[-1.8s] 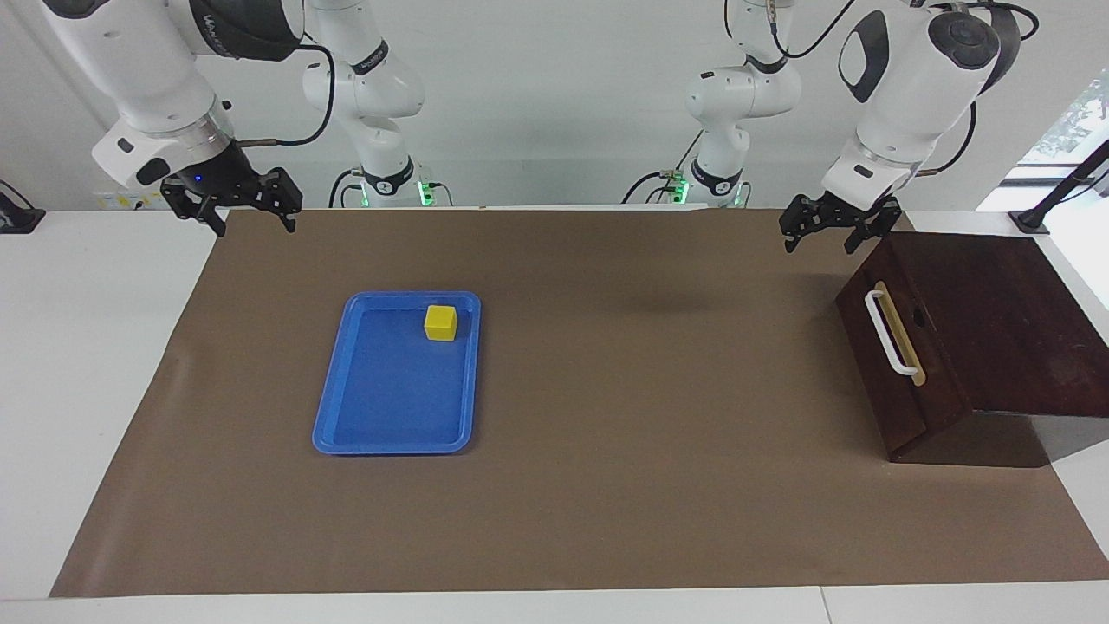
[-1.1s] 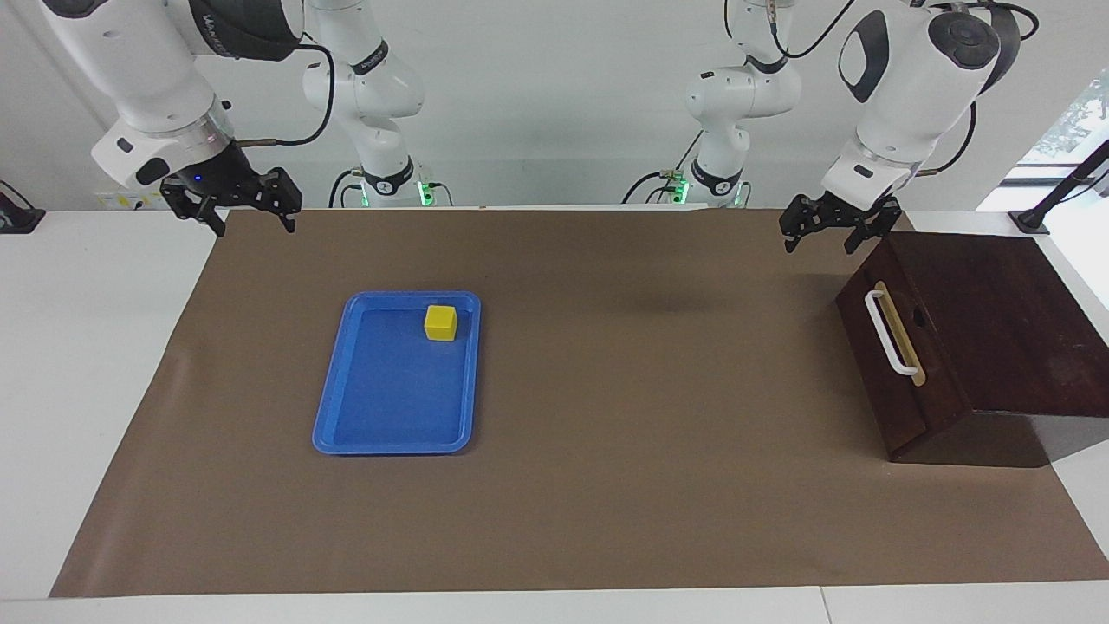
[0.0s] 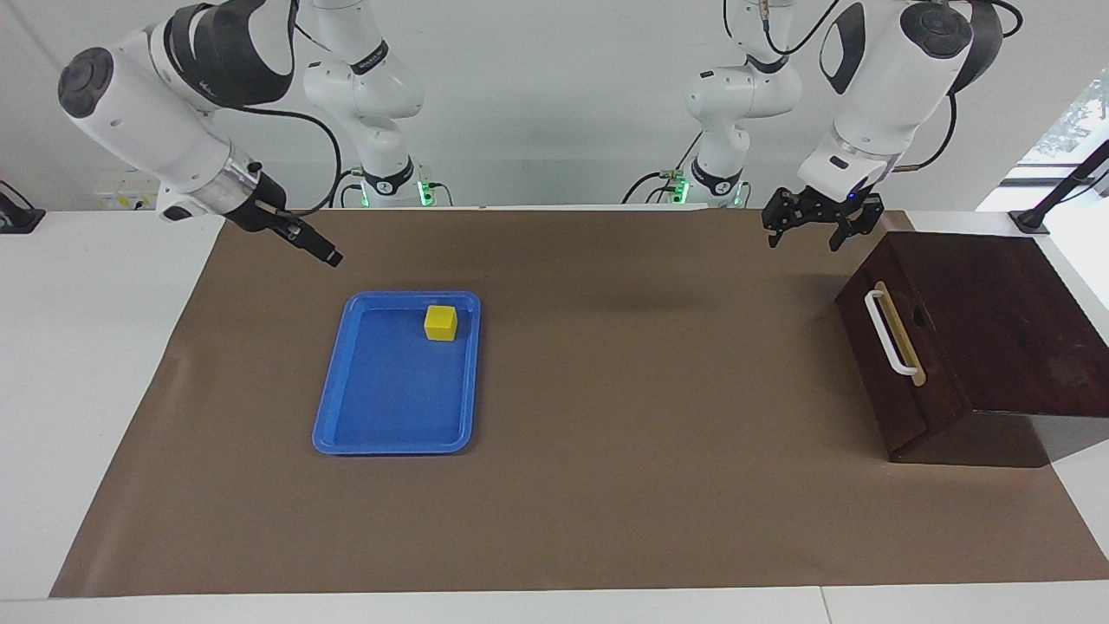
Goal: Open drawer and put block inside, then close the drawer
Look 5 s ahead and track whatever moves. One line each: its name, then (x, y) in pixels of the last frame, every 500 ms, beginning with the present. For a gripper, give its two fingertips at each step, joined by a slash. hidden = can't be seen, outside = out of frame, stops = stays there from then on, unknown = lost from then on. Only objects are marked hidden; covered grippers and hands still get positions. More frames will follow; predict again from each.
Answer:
yellow block: (440, 322) (440, 322) (440, 322) (440, 322) (440, 322) (440, 322) (440, 322) (440, 322) (440, 324) (442, 320) (469, 298)
wooden drawer with white handle: (950, 335) (950, 335) (950, 335) (950, 335) (950, 335) (945, 335) (926, 335) (905, 335) (890, 335) stops
robot's left gripper: (775, 243)/(832, 246) (811, 282)/(871, 279) (830, 337)/(887, 330) (838, 342)/(894, 335) (833, 343)/(888, 337) (830, 342)/(885, 337) (806, 341)/(861, 337) (785, 338)/(839, 335) (769, 337)/(822, 335) (762, 336)/(815, 334) (761, 329)/(815, 328)
robot's right gripper: (336, 252)/(358, 283) (393, 286)/(392, 326) (417, 296)/(413, 337) (432, 301)/(430, 340) (440, 303)/(438, 341) (441, 301)/(439, 339) (439, 301)/(438, 339) (440, 303)/(438, 339) (442, 313)/(441, 335) (443, 306)/(443, 330) (479, 275)/(480, 301)

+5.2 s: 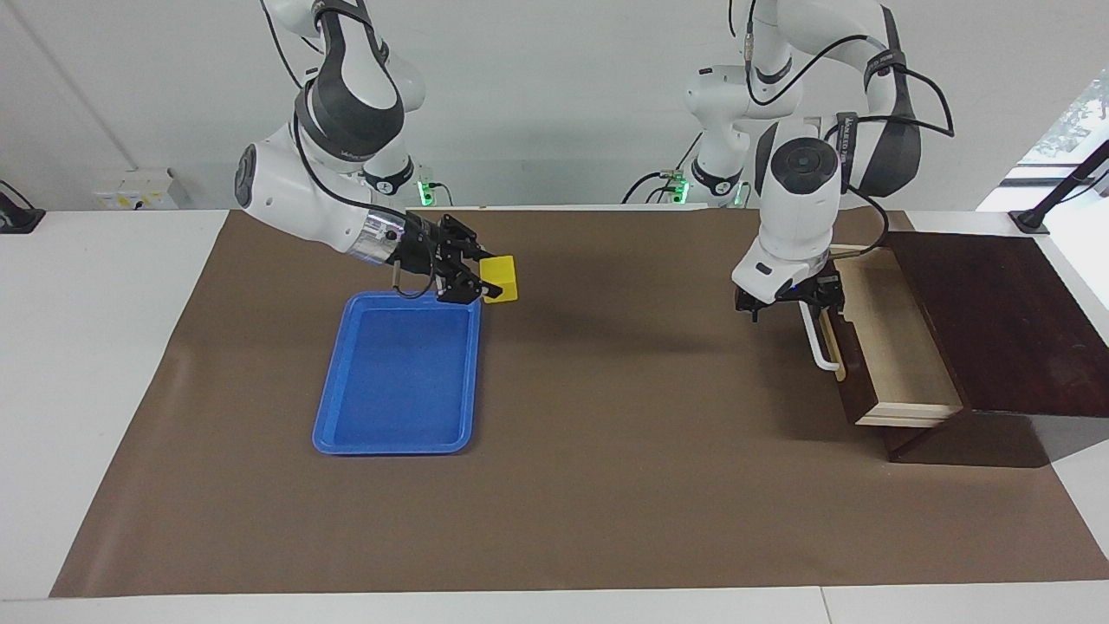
yellow block: (497, 279) (508, 275) (552, 263) (587, 250) (600, 251) stops
robot's left gripper: (757, 319)/(813, 316) (749, 295)/(804, 284) (699, 291)/(731, 258) (690, 292)/(683, 247) (663, 288)/(649, 243) (645, 281)/(632, 236) (627, 273)/(615, 229) (623, 270)/(612, 233) (622, 269)/(614, 241) stops
robot's right gripper: (497, 266)/(499, 292) (511, 258)/(515, 285) (548, 250)/(552, 277) (584, 237)/(589, 262) (600, 236)/(605, 261) stops

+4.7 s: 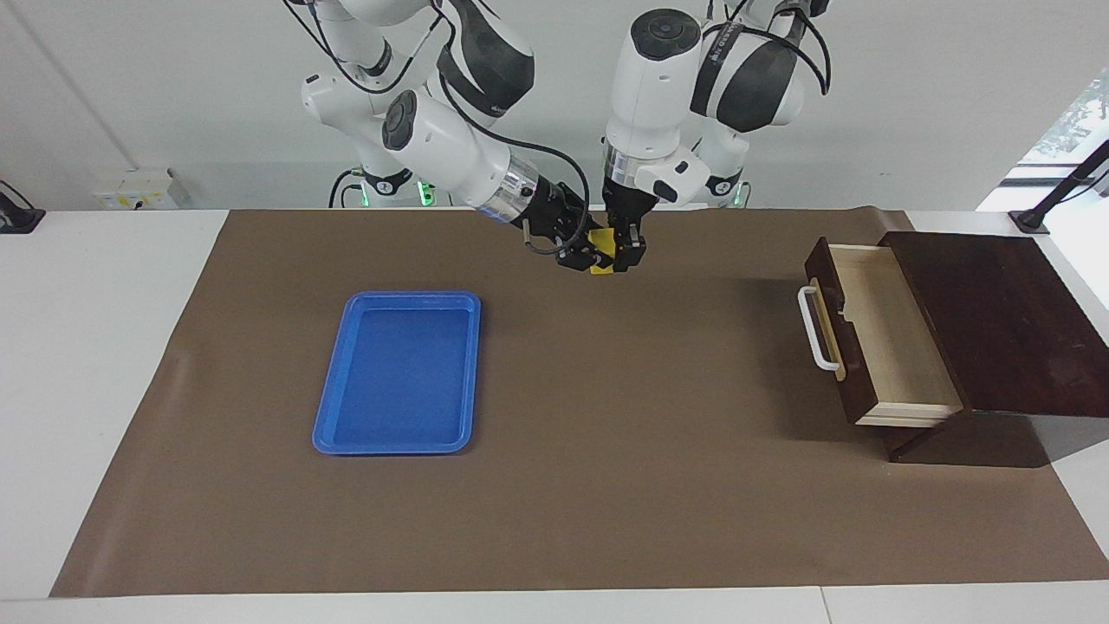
yellow block: (605, 251) (609, 254) (614, 258) (660, 267) (784, 280) (877, 289) (880, 304) (875, 316) (870, 323) stops
robot's left gripper: (621, 270)/(615, 245) (629, 274)/(621, 249) (634, 277)/(626, 251) (684, 289)/(678, 263) (818, 305)/(813, 276) (908, 313)/(899, 286) (896, 324)/(887, 299) (887, 336)/(879, 310) (880, 343)/(872, 317) (879, 345)/(871, 320) (885, 350)/(872, 307)
robot's right gripper: (604, 237)/(609, 262) (603, 230)/(607, 268) (600, 225)/(605, 270) (539, 254)/(537, 301) (422, 251)/(445, 285) (338, 242)/(386, 252) (256, 241)/(320, 236) (244, 214)/(309, 210) stops

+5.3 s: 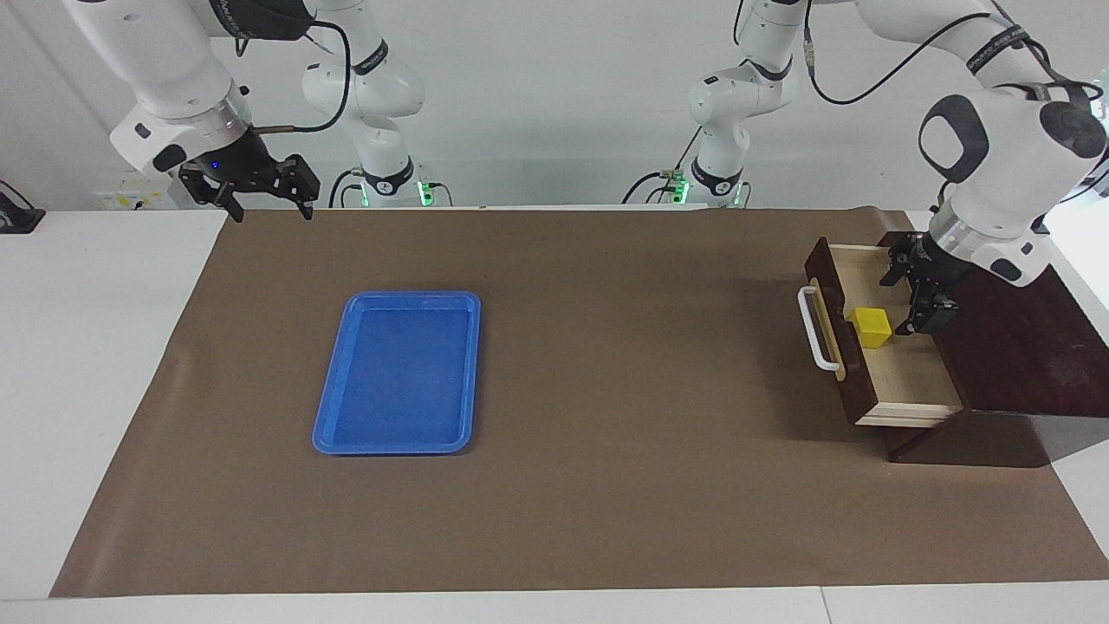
wooden drawer with white handle: (882, 335) (882, 335) (882, 335) (882, 335) (902, 335) (941, 335) stops
robot's left gripper: (903, 331)/(888, 285) (842, 324)/(829, 278) (819, 336)/(809, 292) (839, 344)/(826, 301) (875, 345)/(861, 303) (915, 343)/(899, 301) (917, 342)/(901, 300) (896, 314)/(897, 273) (859, 295)/(896, 270) (832, 278)/(883, 270) (803, 273)/(857, 270)

